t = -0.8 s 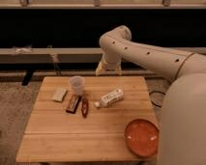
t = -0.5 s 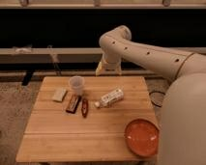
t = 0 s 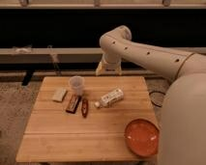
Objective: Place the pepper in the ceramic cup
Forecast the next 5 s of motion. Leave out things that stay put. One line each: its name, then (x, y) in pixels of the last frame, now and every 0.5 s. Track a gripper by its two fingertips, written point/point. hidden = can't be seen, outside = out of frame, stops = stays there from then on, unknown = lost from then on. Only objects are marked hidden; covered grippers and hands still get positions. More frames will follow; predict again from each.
robot's right gripper: (118, 76)/(97, 77) (119, 76)/(97, 77) (118, 76)/(97, 77) (118, 76)/(97, 77) (118, 76)/(96, 78) (106, 84)/(84, 89) (95, 90)/(73, 96) (95, 89)/(74, 95) (94, 95)/(75, 101) (94, 99)/(75, 105) (93, 101)/(75, 107)

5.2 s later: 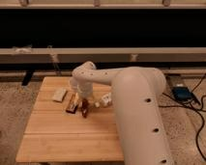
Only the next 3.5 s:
dark red pepper: (85, 108) (85, 108) (85, 104) (85, 100) (84, 95) (80, 84) (75, 76) (73, 74)
robot's right gripper: (94, 102)/(75, 107) (93, 104)/(79, 107) (88, 105)/(86, 106) (87, 101)/(86, 102) (84, 92)/(83, 92) (80, 79)/(78, 80) (76, 73)/(74, 73) (78, 69)/(67, 71)

